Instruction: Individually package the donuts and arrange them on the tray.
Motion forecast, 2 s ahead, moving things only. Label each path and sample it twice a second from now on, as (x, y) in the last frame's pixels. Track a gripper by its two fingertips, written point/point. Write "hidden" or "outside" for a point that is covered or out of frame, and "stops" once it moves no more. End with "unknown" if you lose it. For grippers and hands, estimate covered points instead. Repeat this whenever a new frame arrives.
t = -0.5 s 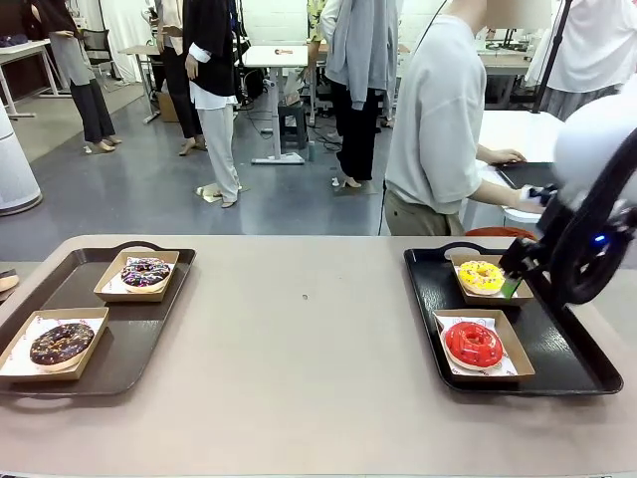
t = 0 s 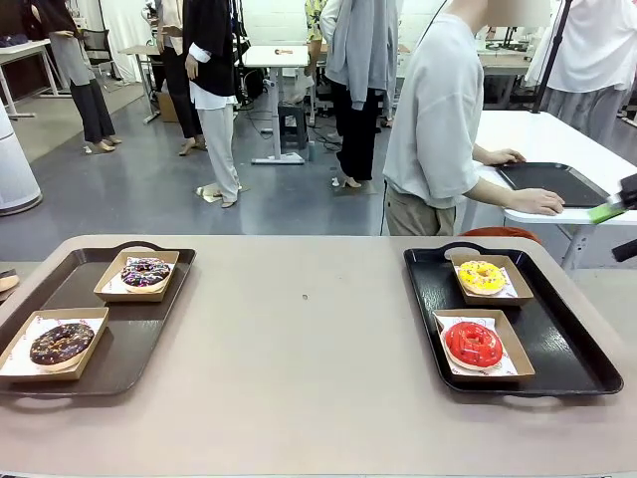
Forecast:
robot's right gripper: (617, 256)/(595, 219) outside outside stops

